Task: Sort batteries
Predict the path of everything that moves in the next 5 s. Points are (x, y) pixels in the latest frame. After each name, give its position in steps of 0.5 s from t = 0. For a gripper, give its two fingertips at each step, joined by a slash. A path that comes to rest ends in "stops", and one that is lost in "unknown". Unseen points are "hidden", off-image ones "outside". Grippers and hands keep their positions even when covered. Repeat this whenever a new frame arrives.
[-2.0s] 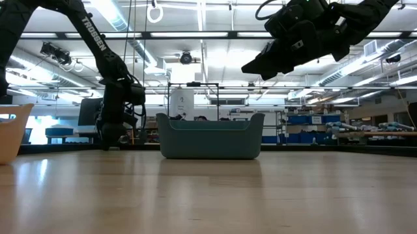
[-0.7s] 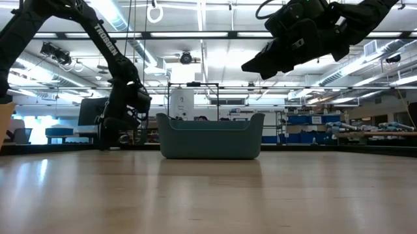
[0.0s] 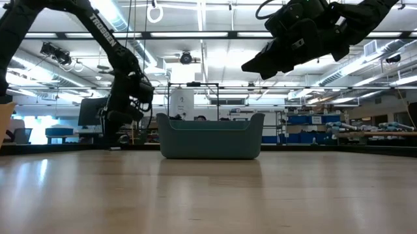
robot's left gripper: (104, 142)/(105, 143) (120, 139)/(125, 141) (116, 139)/(122, 141) (115, 142)/(121, 144) (104, 142)/(109, 143) (112, 147)/(114, 148) (108, 143)/(109, 144) (107, 141)/(110, 144) (108, 145)/(113, 148) (102, 150)/(107, 152) (104, 149)/(104, 149)

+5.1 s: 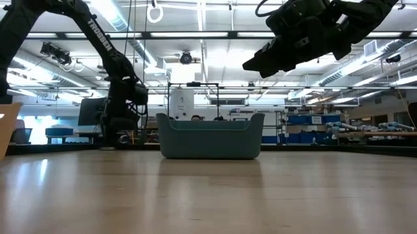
robot's left gripper: (105, 147)/(105, 147) (104, 143)/(104, 143) (103, 143)/(106, 145) (107, 146)/(111, 147) (107, 145)/(108, 147) (111, 145)/(112, 147) (116, 144)/(114, 146) (110, 149)/(106, 151) (109, 153)/(104, 154) (109, 150)/(105, 151) (106, 148)/(103, 149)

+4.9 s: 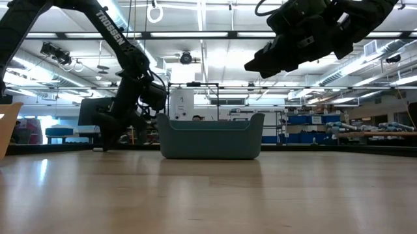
cylindrical battery: (100, 150) (98, 150) (96, 150) (98, 150) (108, 151) (123, 152) (130, 153) (128, 153) (130, 153) (136, 153) (144, 152)
robot's left gripper: (107, 148)/(104, 149) (115, 128)/(114, 129) (83, 139)/(83, 140) (88, 149)/(88, 149) (99, 148)/(99, 148) (118, 145)/(120, 145) (131, 153)/(138, 154) (137, 147)/(140, 150) (127, 143)/(119, 146) (126, 152)/(118, 155) (143, 147)/(136, 151)

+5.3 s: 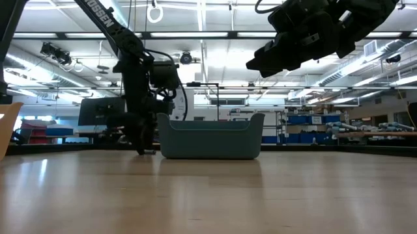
teal plastic basket: (210, 138) (210, 138) (210, 138) (210, 138) (210, 138) (210, 138) (210, 138) (201, 138) (193, 138) stops
cylindrical battery: (148, 152) (147, 152) (144, 146) (140, 139) hidden hidden hidden hidden hidden hidden hidden
robot's left gripper: (148, 152)/(140, 156) (143, 158)/(139, 159) (141, 159)/(140, 159) (137, 147)/(137, 147) (147, 114)/(147, 114) (160, 103)/(160, 103) (176, 83)/(176, 83) (168, 91)/(168, 91) (167, 92)/(167, 92) (167, 93)/(167, 93) (164, 109)/(164, 108)
robot's right gripper: (248, 65)/(247, 65) (248, 65)/(247, 65) (248, 65)/(247, 65) (248, 65)/(247, 65) (248, 65)/(247, 65) (242, 78)/(242, 78) (226, 103)/(226, 103) (212, 124)/(212, 124) (206, 108)/(206, 108) (223, 126)/(223, 127) (212, 122)/(213, 123)

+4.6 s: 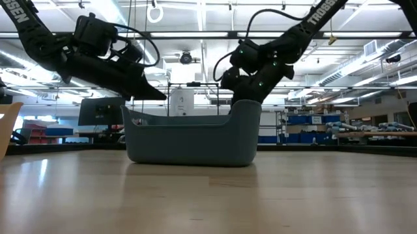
teal plastic basket: (193, 138) (193, 138) (200, 137) (212, 136) stops
robot's left gripper: (166, 97)/(166, 97) (161, 121)/(161, 121) (171, 152)/(171, 152) (188, 147)/(188, 147) (189, 145)/(190, 145) (189, 145)/(190, 145) (191, 145)/(191, 145) (192, 143)/(192, 143) (191, 140)/(191, 140) (188, 135)/(188, 135) (189, 131)/(189, 131)
robot's right gripper: (221, 129)/(222, 130) (212, 122)/(214, 124) (217, 128)/(219, 129) (217, 128)/(219, 129) (223, 136)/(232, 139) (236, 160)/(245, 160) (241, 159)/(242, 159) (241, 137)/(242, 138) (242, 101)/(243, 103) (335, 136)/(334, 135) (323, 152)/(320, 150)

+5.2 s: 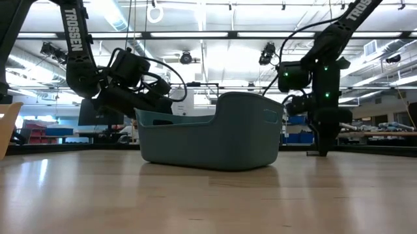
teal plastic basket: (212, 136) (212, 136) (212, 136) (212, 136) (212, 136) (217, 136) (238, 138) (239, 138) (237, 138) (227, 138) (225, 138)
cylindrical battery: (317, 153) (316, 153) (313, 151) (283, 113) hidden hidden hidden hidden hidden hidden hidden
robot's left gripper: (189, 131)/(189, 131) (189, 131)/(189, 131) (189, 131)/(189, 131) (189, 131)/(189, 131) (189, 126)/(190, 126) (178, 80)/(178, 80) (170, 75)/(170, 75) (173, 77)/(173, 77) (163, 88)/(163, 88) (156, 107)/(156, 107) (154, 97)/(154, 97)
robot's right gripper: (325, 160)/(322, 158) (320, 156)/(319, 156) (318, 154)/(318, 154) (299, 129)/(299, 130) (234, 72)/(234, 75) (226, 122)/(227, 124) (231, 132)/(232, 132) (224, 123)/(225, 123) (297, 106)/(297, 106) (297, 125)/(297, 125) (294, 110)/(294, 110)

